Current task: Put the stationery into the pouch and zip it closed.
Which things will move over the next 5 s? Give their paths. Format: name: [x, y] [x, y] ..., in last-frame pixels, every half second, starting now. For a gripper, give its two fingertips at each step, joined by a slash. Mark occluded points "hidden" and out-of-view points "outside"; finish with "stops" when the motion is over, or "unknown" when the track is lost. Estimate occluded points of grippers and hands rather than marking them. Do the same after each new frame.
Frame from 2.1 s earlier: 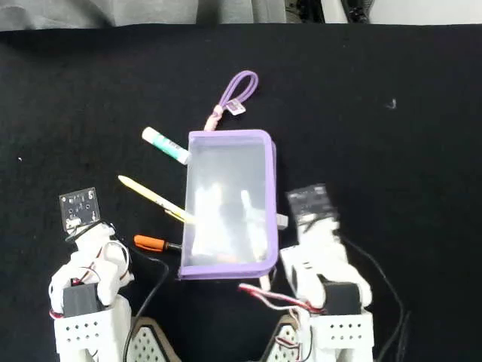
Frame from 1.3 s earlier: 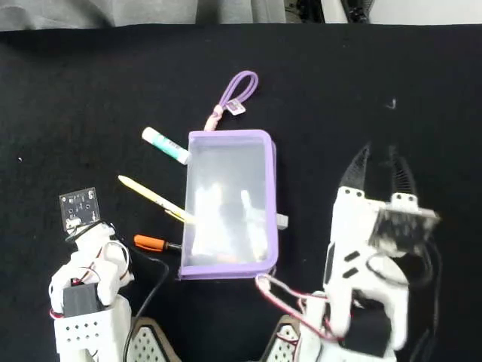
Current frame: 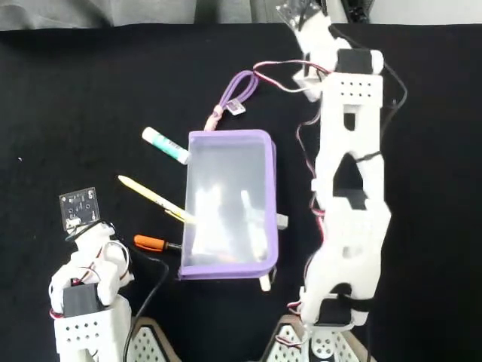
translucent purple zipper pouch: [229, 204] [229, 204] [229, 204] [221, 209] [188, 210] [185, 210] [185, 210] [184, 219] [182, 233] [180, 238] [178, 232]
green and white glue stick: [166, 146] [166, 146] [166, 146] [158, 150] [133, 164] stops
pastel blue and cream pen: [255, 241] [255, 241] [255, 241] [255, 241] [254, 241] [254, 241] [254, 241] [256, 249] [259, 262] [259, 273] [255, 278]
mint green eraser: [266, 218] [266, 218] [266, 218] [265, 215] hidden hidden [264, 216] hidden hidden hidden [276, 234]
right gripper: [299, 68]/[326, 60] [294, 98]/[318, 89] [285, 130]/[309, 121] [261, 151]/[282, 142] [215, 175]/[233, 164] [194, 136]/[215, 125] [209, 137]/[229, 127] [219, 169]/[238, 159] [222, 201]/[241, 191] [224, 208]/[242, 197] [219, 180]/[237, 168]

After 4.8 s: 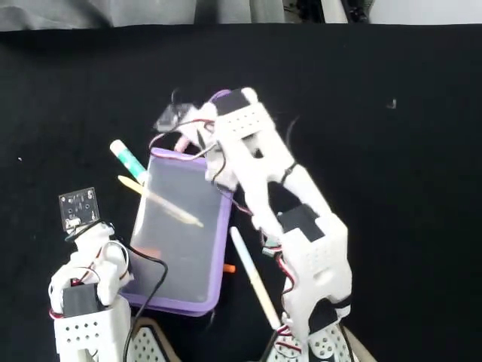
left gripper: [104, 243]/[110, 241] [104, 243]/[110, 241] [104, 243]/[110, 241] [104, 243]/[110, 241] [104, 243]/[110, 241] [104, 243]/[110, 241] [104, 243]/[110, 241] [104, 243]/[110, 241] [104, 243]/[110, 241] [114, 176]/[132, 177] [144, 130]/[171, 135]
right gripper: [224, 189]/[242, 177] [211, 167]/[230, 155] [215, 202]/[233, 190] [225, 219]/[242, 207] [244, 245]/[261, 232] [243, 247]/[261, 234] [258, 229]/[276, 217] [272, 210]/[291, 200] [287, 198]/[307, 189] [315, 185]/[336, 183] [334, 178]/[356, 180]

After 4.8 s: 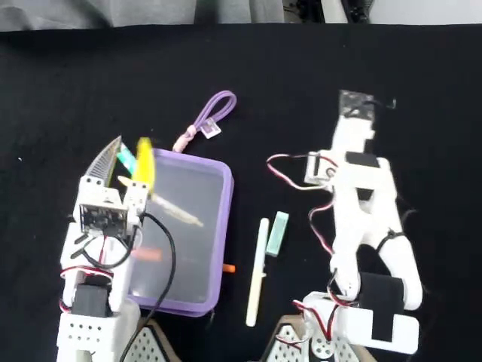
translucent purple zipper pouch: [178, 232] [178, 232] [178, 232] [178, 232] [180, 228] [186, 208] [177, 171] [145, 161] [144, 185] [161, 209] [172, 214]
orange and black marker: [184, 259] [184, 259] [184, 259] [184, 259] [184, 259] [184, 256] [188, 238] [188, 227] [186, 232] [184, 238] [183, 241]
left gripper: [120, 136]/[145, 138] [179, 121]/[210, 130] [211, 113]/[241, 125] [202, 117]/[220, 124] [195, 110]/[202, 113] [184, 57]/[192, 59] [145, 0]/[155, 2] [112, 1]/[125, 3] [99, 26]/[112, 29] [125, 59]/[137, 63] [146, 70]/[157, 75]
right gripper: [331, 178]/[354, 179] [337, 179]/[360, 182] [341, 179]/[363, 183] [341, 179]/[363, 183] [341, 179]/[363, 183] [341, 178]/[362, 182] [337, 170]/[360, 173] [310, 152]/[344, 149] [276, 165]/[308, 150] [240, 200]/[277, 164] [201, 221]/[241, 175]

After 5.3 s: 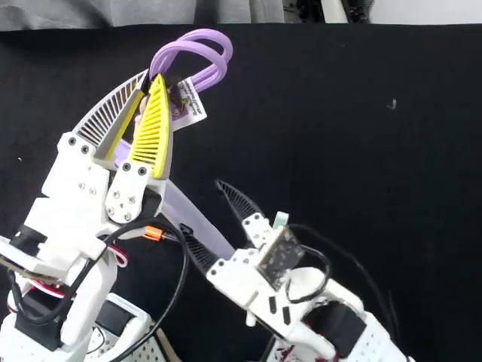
translucent purple zipper pouch: [179, 213] [181, 216] [185, 204] [213, 196] [229, 194] [236, 197] [243, 196] [266, 183] [271, 173] [272, 170] [265, 173]
left gripper: [148, 69]/[160, 74] [151, 70]/[162, 75] [153, 74]/[164, 78] [80, 80]/[90, 79] [54, 102]/[64, 99] [60, 135]/[68, 132] [65, 142]/[72, 139] [59, 148]/[83, 140] [79, 147]/[114, 135] [127, 157]/[166, 154] [172, 168]/[208, 179]
right gripper: [180, 225]/[216, 179] [160, 232]/[189, 196] [179, 215]/[197, 198] [216, 214]/[234, 196] [234, 215]/[253, 195] [240, 216]/[259, 195] [251, 213]/[273, 192] [267, 204]/[293, 185] [270, 195]/[297, 178] [271, 191]/[300, 175] [266, 194]/[295, 177]

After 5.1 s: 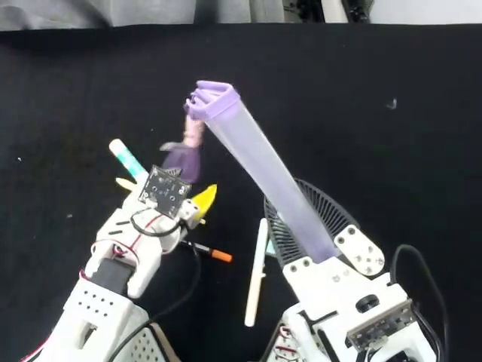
translucent purple zipper pouch: [264, 173] [262, 174] [260, 173] [257, 172] [252, 173] [243, 175] [230, 190] [177, 200] [124, 211] [118, 213] [154, 211]
orange and black marker: [183, 242] [183, 242] [183, 242] [183, 242] [183, 242] [183, 242] [183, 242] [181, 246] [179, 251] [182, 254] [185, 255]
left gripper: [181, 170]/[216, 185] [187, 154]/[222, 171] [175, 146]/[203, 159] [155, 129]/[168, 134] [90, 118]/[104, 124] [53, 111]/[65, 111] [42, 109]/[55, 109] [25, 86]/[32, 85] [7, 63]/[9, 62] [0, 76]/[5, 75] [0, 98]/[16, 95]
right gripper: [264, 195]/[294, 178] [263, 197]/[291, 179] [261, 196]/[288, 179] [257, 194]/[283, 177] [252, 195]/[276, 177] [247, 194]/[274, 175] [255, 186]/[304, 155] [255, 186]/[304, 155] [255, 186]/[305, 155] [260, 189]/[310, 159] [274, 189]/[323, 165]

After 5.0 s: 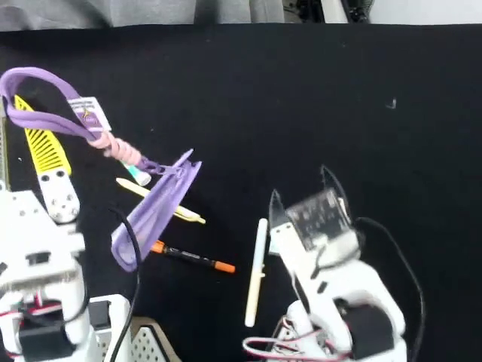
translucent purple zipper pouch: [154, 211] [108, 181] [79, 178] [59, 191] [38, 205] [37, 210] [42, 214] [46, 218] [51, 213] [59, 210] [66, 210]
mint green eraser: [277, 234] [277, 234] [277, 234] [277, 234] [277, 234] [274, 224] [270, 211] [266, 199] hidden [167, 134] [160, 121]
left gripper: [0, 98]/[16, 95] outside outside outside outside outside outside [0, 152]/[0, 145] [0, 144]/[0, 136] [0, 120]/[0, 113] [0, 102]/[0, 97]
right gripper: [274, 189]/[323, 165] [264, 185]/[315, 167] [261, 198]/[307, 183] [266, 211]/[301, 202] [270, 224]/[295, 221] [267, 218]/[288, 216] [263, 208]/[281, 205] [258, 198]/[274, 194] [195, 148]/[211, 138] [152, 124]/[167, 109] [145, 107]/[162, 90]

